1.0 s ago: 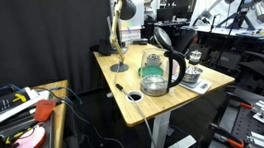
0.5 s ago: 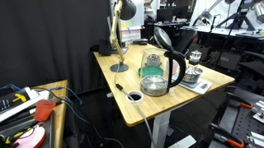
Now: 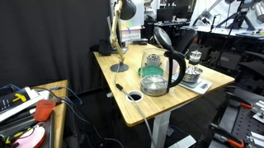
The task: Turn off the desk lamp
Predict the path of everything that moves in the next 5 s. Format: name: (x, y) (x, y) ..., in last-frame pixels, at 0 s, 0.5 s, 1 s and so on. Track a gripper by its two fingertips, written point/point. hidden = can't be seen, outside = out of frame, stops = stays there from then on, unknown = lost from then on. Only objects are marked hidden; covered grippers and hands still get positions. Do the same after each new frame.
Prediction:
black robot gripper: outside outside outside outside outside (134, 42)/(135, 41) (129, 44)/(130, 43) (120, 53)/(121, 52) (114, 63)/(116, 62) (111, 74)/(113, 73) (119, 77)/(120, 76)

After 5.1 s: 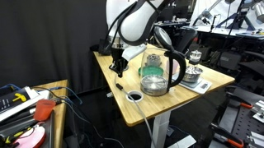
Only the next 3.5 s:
black robot gripper: (120, 77)/(121, 76) (120, 82)/(121, 81) (117, 84)/(118, 83) (118, 84)/(119, 83) (116, 82)/(117, 81) (113, 78)/(114, 78) (108, 67)/(110, 66) (103, 48)/(105, 46)

